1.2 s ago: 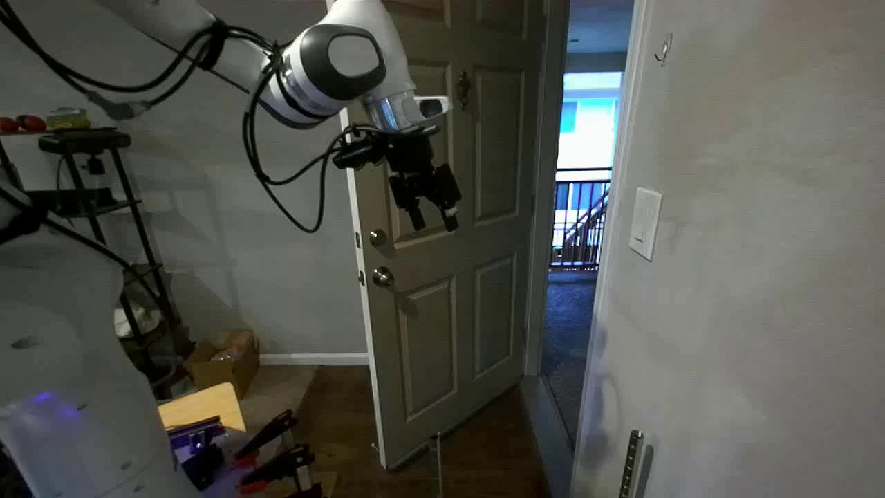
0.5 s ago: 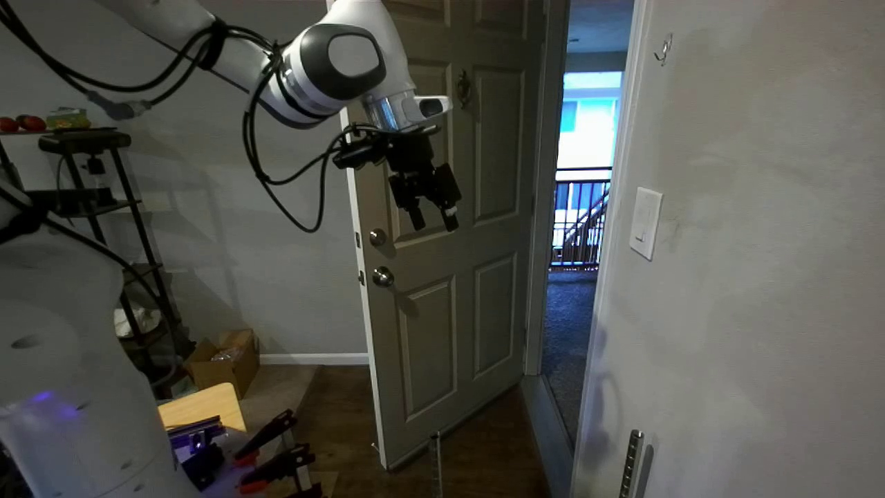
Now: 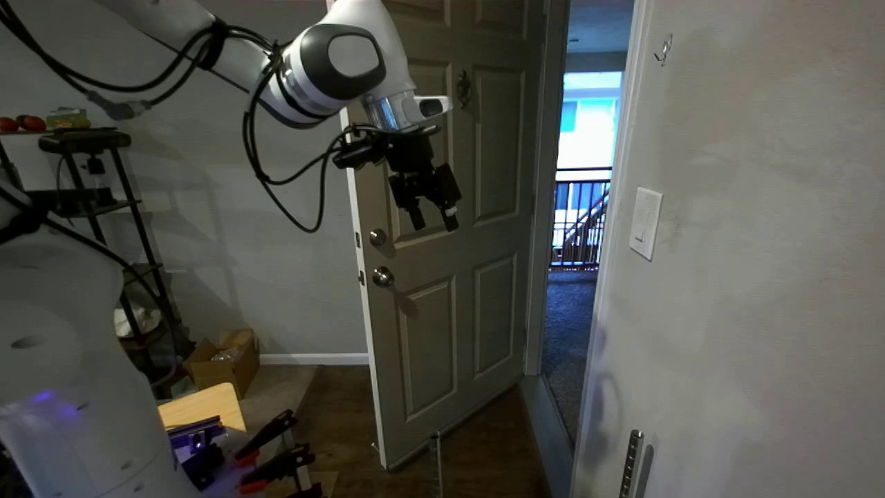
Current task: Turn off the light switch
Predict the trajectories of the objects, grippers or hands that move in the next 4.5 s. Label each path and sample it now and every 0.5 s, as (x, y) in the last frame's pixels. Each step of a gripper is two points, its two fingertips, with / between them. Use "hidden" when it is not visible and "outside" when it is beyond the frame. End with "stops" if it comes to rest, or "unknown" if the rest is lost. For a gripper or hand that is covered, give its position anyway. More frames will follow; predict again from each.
black two-finger gripper: (419, 228)/(452, 230) (419, 228)/(452, 230) (438, 233)/(462, 236) (478, 234)/(488, 235) (521, 235)/(526, 235) (558, 237)/(562, 237) (588, 240)/(592, 238) (609, 238)/(613, 236) (620, 237)/(624, 235) (625, 237)/(629, 234)

